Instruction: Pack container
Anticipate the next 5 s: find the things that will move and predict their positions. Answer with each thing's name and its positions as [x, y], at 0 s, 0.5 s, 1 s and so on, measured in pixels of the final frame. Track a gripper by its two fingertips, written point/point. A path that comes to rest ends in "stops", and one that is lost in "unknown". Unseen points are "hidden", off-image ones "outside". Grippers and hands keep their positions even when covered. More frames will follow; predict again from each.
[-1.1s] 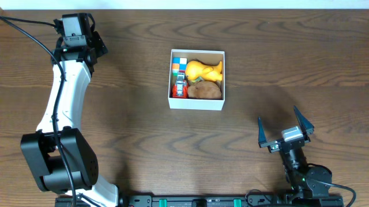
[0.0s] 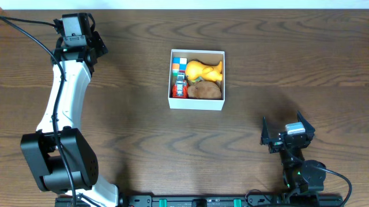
robot's left gripper: [65, 57]/[92, 44] [65, 57]/[92, 44] [65, 57]/[92, 44] [66, 59]/[93, 46] [64, 56]/[92, 43] [49, 96]/[85, 80] [72, 112]/[103, 101] [82, 116]/[110, 107] [86, 118]/[114, 110] [93, 120]/[120, 113] [93, 120]/[121, 114]

